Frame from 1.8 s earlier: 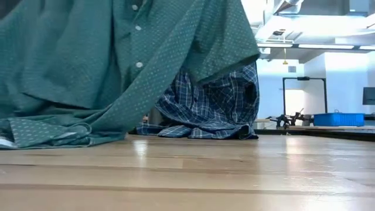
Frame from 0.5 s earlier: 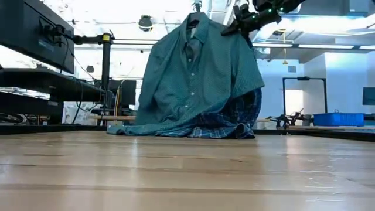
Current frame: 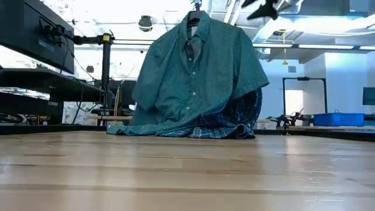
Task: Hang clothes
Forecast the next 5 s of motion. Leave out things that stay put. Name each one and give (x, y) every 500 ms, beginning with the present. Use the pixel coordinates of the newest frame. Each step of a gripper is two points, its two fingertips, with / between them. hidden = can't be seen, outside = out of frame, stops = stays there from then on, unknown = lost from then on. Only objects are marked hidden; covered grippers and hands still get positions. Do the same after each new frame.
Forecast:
green dotted shirt: (193, 77) (193, 77) (193, 77) (193, 77) (193, 78) (193, 78) (191, 75) (186, 65) (179, 59) (173, 55) (172, 54)
dark gray hanger: (196, 25) (196, 25) (196, 25) (196, 25) (197, 25) (198, 26) (196, 20) (190, 7) hidden hidden hidden
left gripper: outside outside outside (110, 5)/(117, 2) (109, 8)/(115, 5) (108, 10)/(114, 8) (108, 12)/(113, 9) outside outside outside outside
right gripper: (241, 8)/(247, 19) outside (221, 2)/(227, 11) (230, 24)/(238, 29) (226, 27)/(242, 33) (223, 29)/(247, 37) (221, 31)/(250, 40) outside outside outside outside

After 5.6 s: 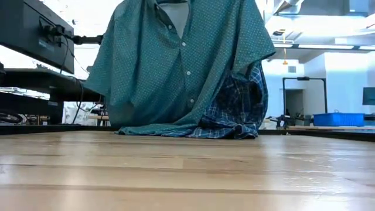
green dotted shirt: (176, 56) (169, 54) (166, 52) (158, 56) (147, 60) (126, 58) (115, 60) (118, 67) (118, 69) (120, 72) (124, 70)
dark gray hanger: hidden hidden hidden hidden (164, 1) hidden hidden (130, 2) (132, 3) (134, 4) (135, 4)
right gripper: outside outside outside outside (223, 6)/(243, 12) (230, 27)/(251, 30) (223, 31)/(240, 34) (195, 10)/(202, 21) (183, 20)/(208, 32) (176, 31)/(213, 42) (187, 42)/(215, 44)

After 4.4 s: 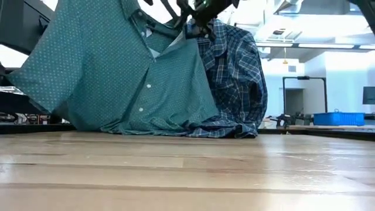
green dotted shirt: (118, 72) (125, 72) (120, 66) (126, 76) (161, 88) (238, 102) (239, 116) (240, 122) stops
dark gray hanger: (134, 4) (136, 5) (134, 3) hidden hidden (155, 1) (109, 33) (78, 74) (64, 115) (62, 135) (62, 135)
left gripper: (150, 5)/(153, 4) (151, 6)/(154, 5) outside outside outside outside (101, 44)/(105, 42) (89, 54)/(95, 52) (86, 41)/(92, 39) (99, 11)/(101, 10) (98, 22)/(101, 18)
right gripper: (174, 28)/(213, 41) (182, 42)/(216, 45) (205, 41)/(209, 41) (202, 40)/(206, 40) (224, 37)/(228, 37) (282, 30)/(287, 30) (307, 51)/(312, 50) (313, 59)/(318, 58) (284, 36)/(288, 40) (241, 7)/(245, 17) (231, 19)/(236, 26)

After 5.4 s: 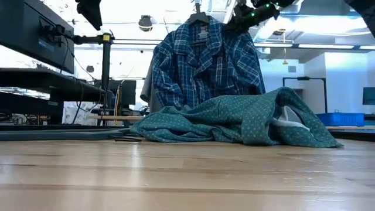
blue plaid shirt: (207, 79) (213, 67) (204, 57) (196, 58) (195, 57) (192, 54) (189, 51) (184, 49) (181, 50) (179, 51) (176, 53)
dark gray hanger: (201, 26) (211, 5) hidden hidden hidden hidden hidden hidden hidden hidden hidden
right gripper: (222, 29)/(229, 33) (238, 15)/(243, 19) outside outside outside outside outside outside outside outside outside

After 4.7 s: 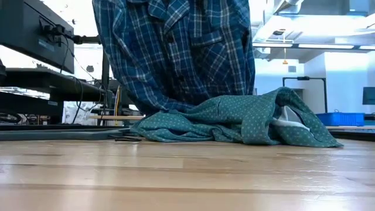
blue plaid shirt: (179, 51) (173, 54) (171, 51) (177, 53) (180, 53) (180, 52) (180, 54) (193, 83) (204, 78) (207, 80) (214, 85)
dark gray hanger: hidden hidden hidden hidden hidden hidden hidden hidden (126, 7) (84, 53) (59, 131)
left gripper: outside outside outside outside outside outside outside outside outside (103, 45)/(107, 43) (79, 45)/(83, 40)
right gripper: outside outside outside (241, 2)/(246, 2) outside outside outside (254, 2)/(259, 3) (271, 2)/(275, 2) (265, 6)/(270, 7) (261, 11)/(265, 12)

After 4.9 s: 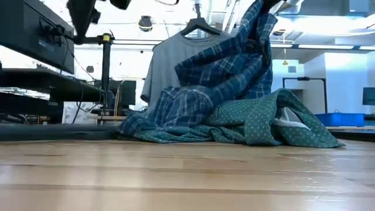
blue plaid shirt: (213, 85) (219, 87) (224, 95) (228, 105) stops
gray t-shirt: (197, 82) (197, 82) (197, 82) (197, 81) (196, 77) (196, 66) (194, 51) (189, 46) (184, 41) (179, 40) (175, 40)
black hanger: (198, 30) (198, 30) (198, 30) (198, 29) (198, 22) (197, 18) hidden hidden hidden hidden hidden
left gripper: (79, 45)/(83, 40) outside outside (139, 17)/(144, 13) (137, 22)/(142, 19) (135, 25)/(141, 22) outside outside outside outside outside
right gripper: (261, 11)/(265, 12) outside outside (232, 34)/(243, 32) (227, 32)/(247, 33) (224, 31)/(249, 34) outside outside outside outside outside

